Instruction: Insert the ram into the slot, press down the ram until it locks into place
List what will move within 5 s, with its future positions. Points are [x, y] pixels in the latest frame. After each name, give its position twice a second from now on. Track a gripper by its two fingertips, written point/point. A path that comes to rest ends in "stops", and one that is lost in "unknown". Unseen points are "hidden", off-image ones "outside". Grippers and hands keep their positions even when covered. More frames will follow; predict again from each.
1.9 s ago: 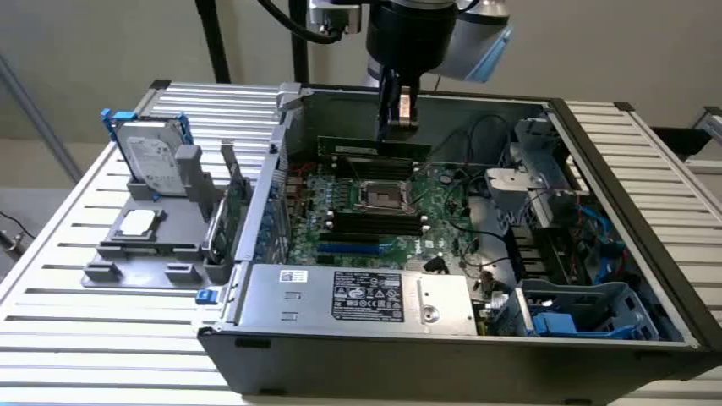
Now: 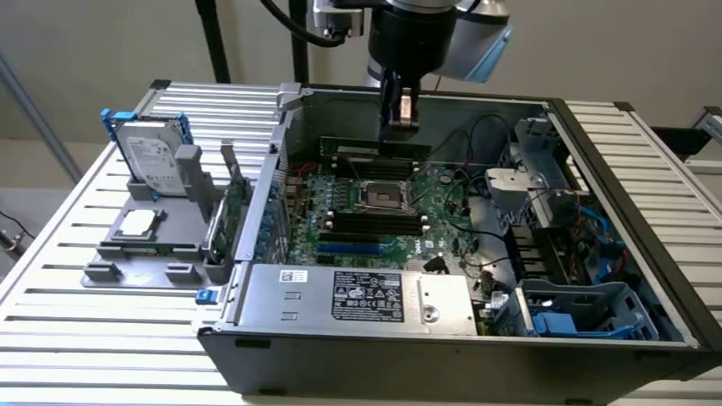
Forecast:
green RAM stick: [376, 150] [378, 154] [380, 159] [382, 163] [384, 167] [384, 172] [384, 177] [383, 182] [383, 187] [382, 191] [382, 196]
gripper: [387, 145]/[387, 147] [388, 147]/[388, 149] [391, 151]/[392, 153] [395, 157]/[396, 159] [395, 162]/[395, 164] [393, 167]/[394, 169] [392, 173]/[393, 174] [391, 177]/[392, 179] [390, 182]/[391, 184] [389, 187]/[390, 189] [388, 192]/[389, 194]

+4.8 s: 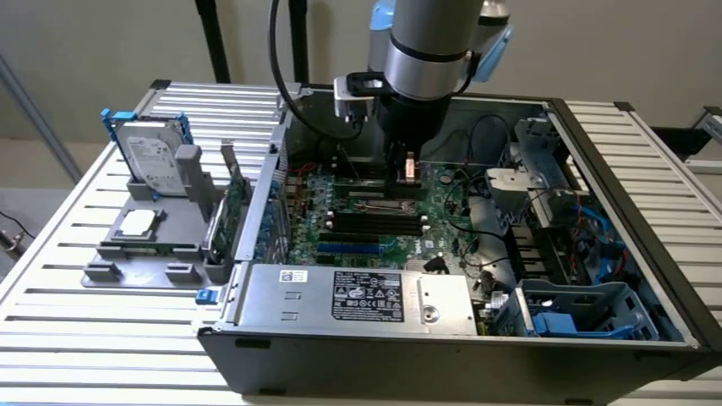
green RAM stick: [382, 194] [382, 199] [381, 204] [381, 209] [381, 212] stops
gripper: [389, 190]/[389, 192] [388, 195]/[389, 197] [388, 200]/[389, 201] [388, 204]/[388, 206] [387, 208]/[388, 210] stops

